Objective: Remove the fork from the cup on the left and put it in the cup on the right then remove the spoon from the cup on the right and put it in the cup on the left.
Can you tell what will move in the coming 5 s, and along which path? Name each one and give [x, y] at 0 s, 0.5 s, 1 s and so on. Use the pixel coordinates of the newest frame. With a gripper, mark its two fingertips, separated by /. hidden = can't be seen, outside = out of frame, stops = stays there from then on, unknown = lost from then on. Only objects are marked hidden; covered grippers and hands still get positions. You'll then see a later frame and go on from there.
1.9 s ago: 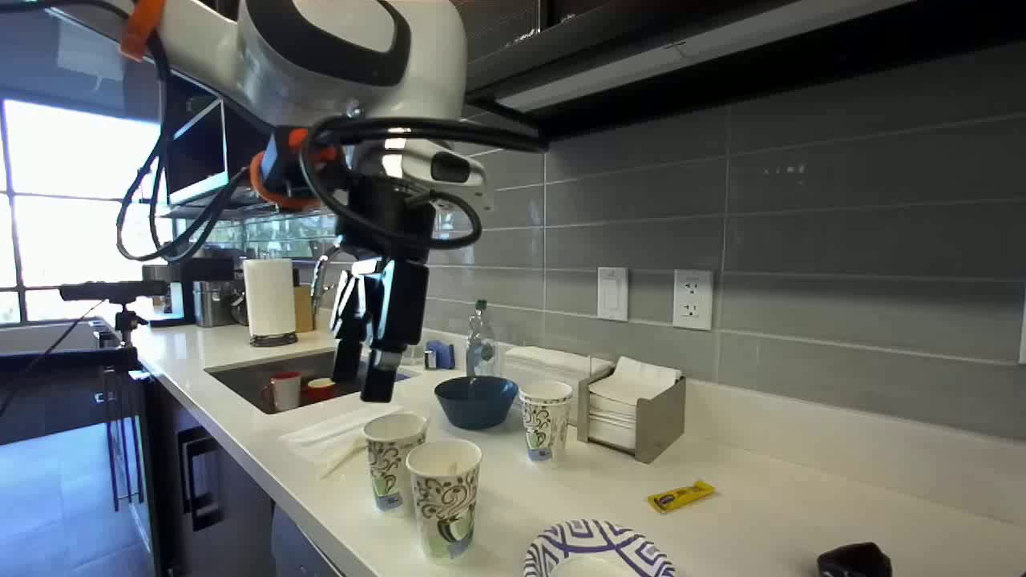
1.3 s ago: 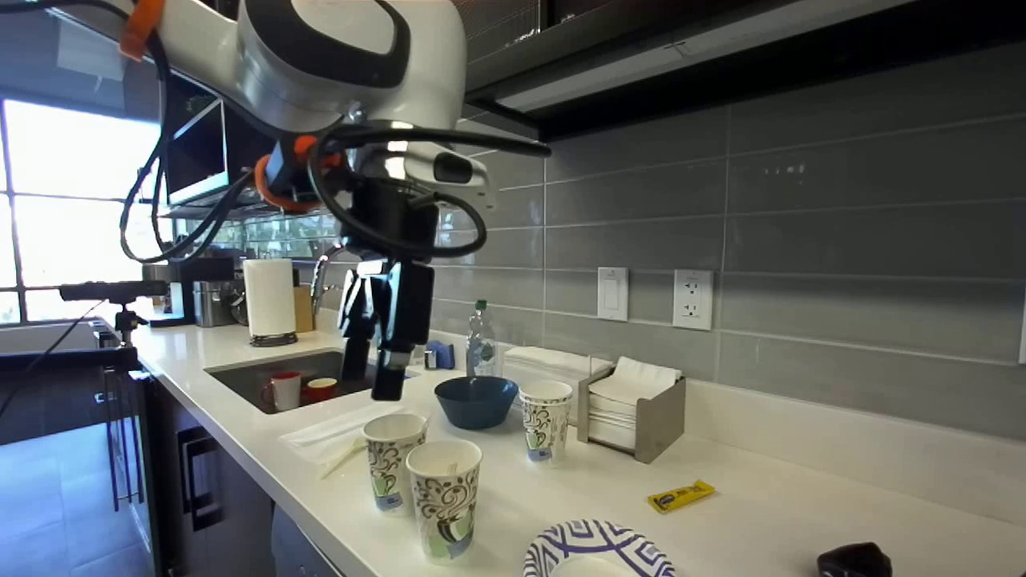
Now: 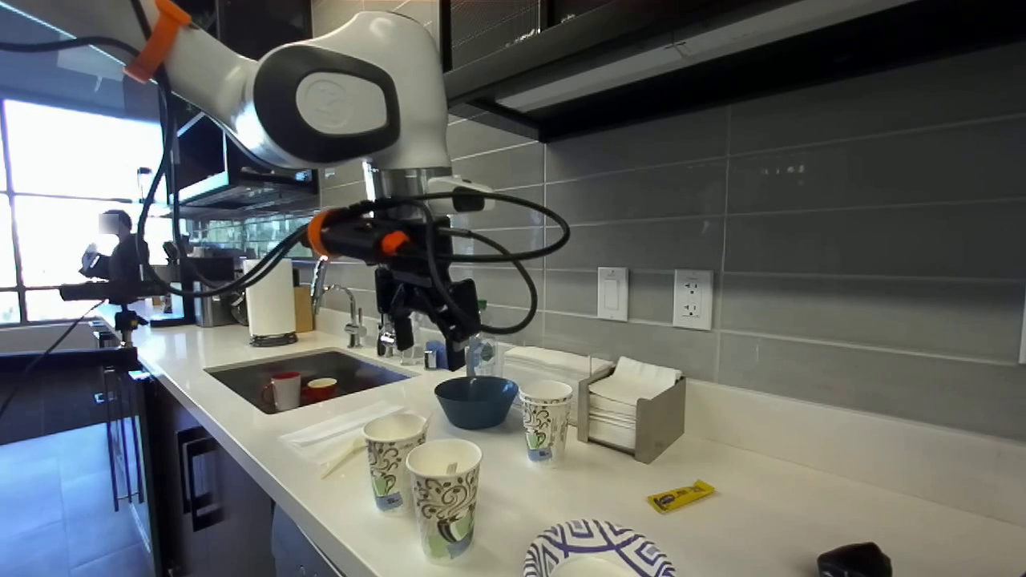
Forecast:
cream plastic fork: [401, 460] [401, 460] [401, 460] [401, 460] [401, 460] [405, 460] [409, 457] [410, 437] [419, 396] [435, 371] [443, 396]
gripper: [456, 367]/[409, 350] [454, 385]/[393, 368] [452, 403]/[390, 384] [457, 419]/[397, 398] [444, 435]/[407, 421] [431, 429]/[427, 427] [432, 421]/[430, 421] [429, 398]/[426, 398] [429, 349]/[426, 348] [444, 317]/[441, 316] [451, 350]/[449, 349]

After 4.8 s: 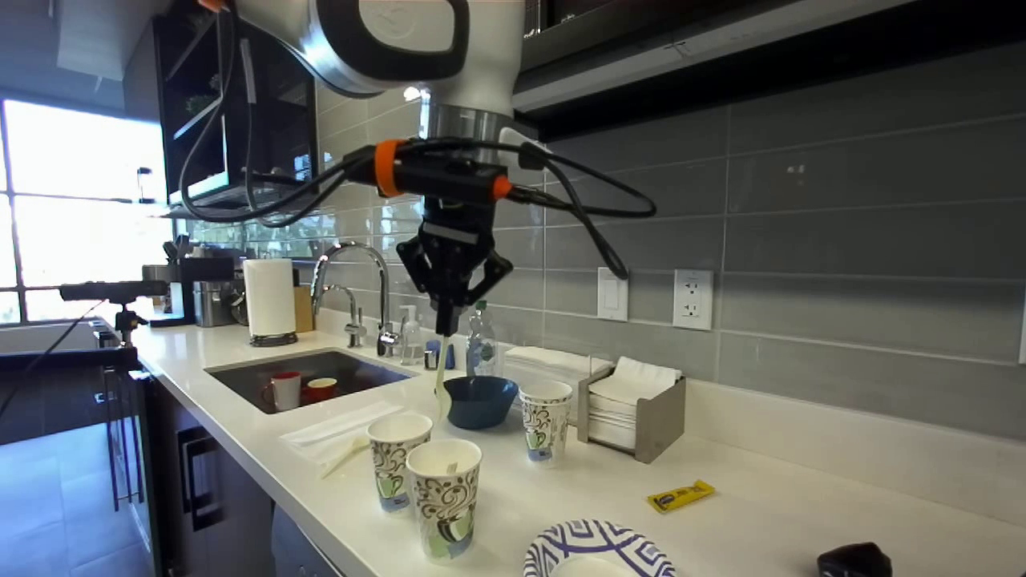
cream plastic fork: [441, 381] [445, 417] [448, 459] [444, 502] stops
gripper: [449, 334]/[446, 334] [454, 372]/[452, 371] [462, 402]/[456, 399] [482, 408]/[443, 390] [455, 422]/[413, 383] [397, 453]/[385, 396] [405, 469]/[401, 406] [420, 468]/[413, 406] [428, 471]/[418, 409] [435, 461]/[419, 402] [437, 454]/[419, 397]

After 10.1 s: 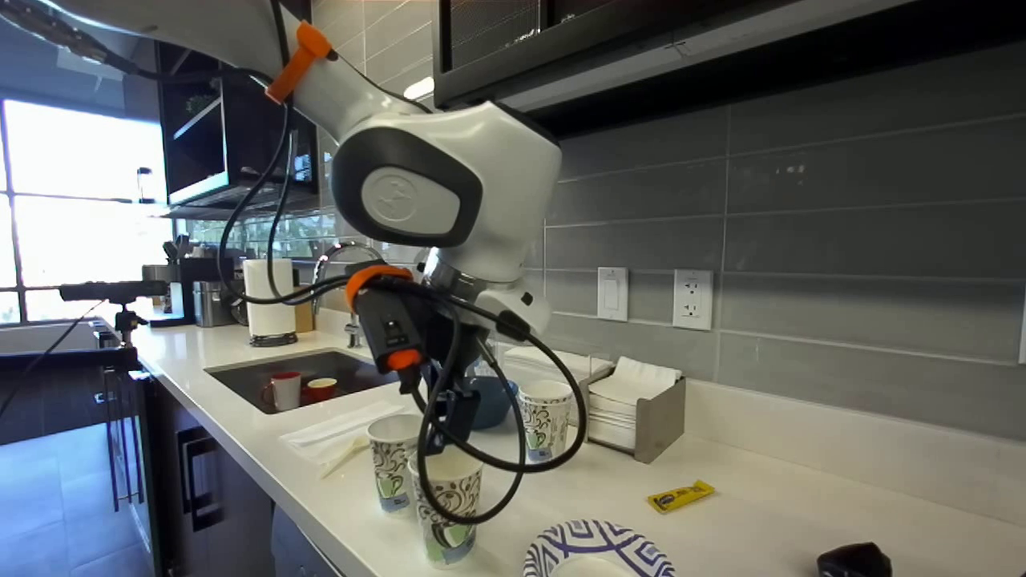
cream plastic fork: [444, 502] [444, 502] [444, 502] [444, 502] [444, 502] [444, 502] [443, 502] [440, 502] [439, 502] [448, 484] [459, 458]
cream plastic spoon: [447, 503] [447, 503] [447, 503] [447, 503] [447, 503] [447, 503] [445, 504] [439, 505] [438, 503] [444, 474] [447, 415]
gripper: [430, 453]/[408, 397] [414, 448]/[407, 390] [396, 456]/[396, 400] [382, 482]/[403, 419] [387, 490]/[418, 428] [397, 483]/[414, 454] [399, 486]/[419, 454] [408, 474]/[413, 467] [417, 466]/[419, 463] [437, 427]/[439, 425] [430, 361]/[431, 359]

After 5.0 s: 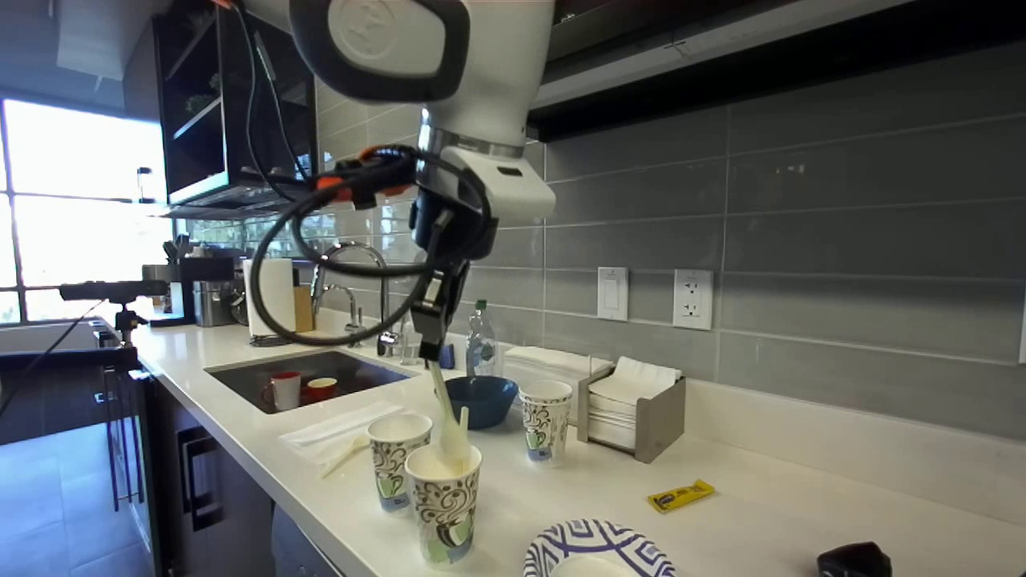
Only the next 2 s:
cream plastic spoon: [447, 415] [433, 405] [419, 395] [405, 390] [399, 447]
gripper: [430, 361]/[431, 359] [391, 274]/[392, 274] [391, 307]/[391, 306] [403, 340]/[403, 339] [412, 351]/[406, 340]

